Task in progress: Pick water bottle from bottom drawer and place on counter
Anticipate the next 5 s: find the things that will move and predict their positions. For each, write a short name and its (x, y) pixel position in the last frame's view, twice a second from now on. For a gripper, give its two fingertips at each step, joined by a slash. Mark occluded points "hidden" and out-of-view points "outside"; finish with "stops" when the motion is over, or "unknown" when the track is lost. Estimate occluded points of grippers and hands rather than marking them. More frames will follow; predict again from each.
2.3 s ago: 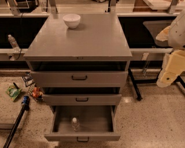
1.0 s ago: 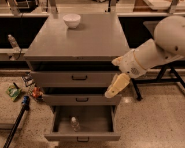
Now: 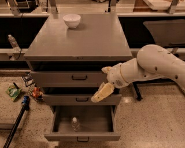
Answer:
robot gripper: (92, 100)/(102, 69) (92, 108)/(102, 79) (92, 116)/(102, 88) (91, 121)/(101, 95) (90, 123)/(98, 98) (88, 127)/(95, 104) (85, 130)/(92, 109) (82, 132)/(89, 111) (79, 133)/(86, 112) (76, 133)/(82, 112) (74, 130)/(79, 115)

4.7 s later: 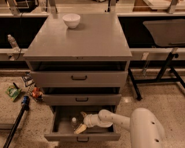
clear plastic water bottle: (75, 124) (75, 124) (76, 123) (78, 121) (84, 119) (92, 119) (99, 114) (103, 105) (107, 98) (110, 92) (114, 82)
robot gripper: (75, 133)/(81, 112) (73, 128)/(77, 116) (74, 125)/(78, 116) (75, 124)/(80, 116) (82, 121)/(87, 113) (89, 121)/(95, 112) (97, 115)/(102, 107) (101, 106)/(108, 97) (105, 99)/(112, 90) (108, 93)/(116, 84) (112, 83)/(121, 74)

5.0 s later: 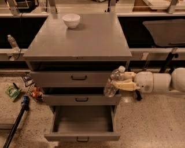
clear plastic water bottle: (114, 82) (116, 66) (113, 47) (108, 32) (99, 28) (92, 27) (90, 28) (87, 31) (87, 34) (91, 41) (91, 44)
robot gripper: (112, 83)/(121, 74) (115, 69)/(124, 58) (111, 52)/(120, 36) (106, 38)/(112, 20) (97, 35)/(101, 17) (91, 33)/(92, 16) (88, 35)/(88, 19) (86, 37)/(84, 22) (86, 40)/(83, 27) (92, 48)/(85, 30) (97, 56)/(84, 23)

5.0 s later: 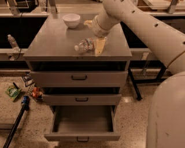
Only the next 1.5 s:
robot gripper: (97, 56)/(84, 23) (97, 57)/(85, 24) (97, 58)/(86, 25) (97, 59)/(88, 25)

